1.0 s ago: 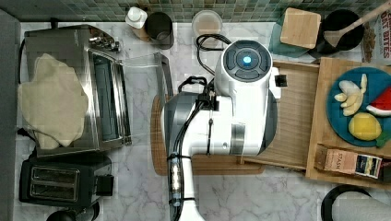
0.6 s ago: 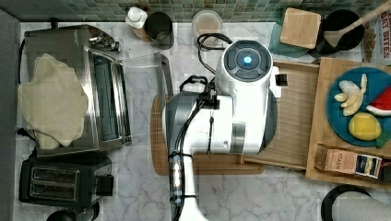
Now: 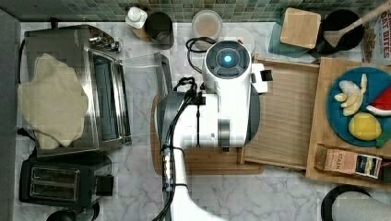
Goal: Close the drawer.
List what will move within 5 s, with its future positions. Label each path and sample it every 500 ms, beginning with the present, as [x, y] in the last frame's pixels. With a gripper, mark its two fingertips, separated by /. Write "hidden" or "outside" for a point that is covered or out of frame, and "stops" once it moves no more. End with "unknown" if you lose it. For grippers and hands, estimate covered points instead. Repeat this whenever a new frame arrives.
wooden drawer: [282, 114] [282, 114] [282, 114] [282, 114] [284, 114] [299, 115] [326, 118] [338, 119] [341, 120] [343, 120] [345, 120]
gripper: [223, 104]/[219, 101] [219, 103]/[214, 101] [216, 111]/[211, 110] [222, 111]/[218, 110] [231, 111]/[226, 110] [246, 113]/[241, 113] [281, 118]/[275, 118] [314, 123]/[308, 123] stops

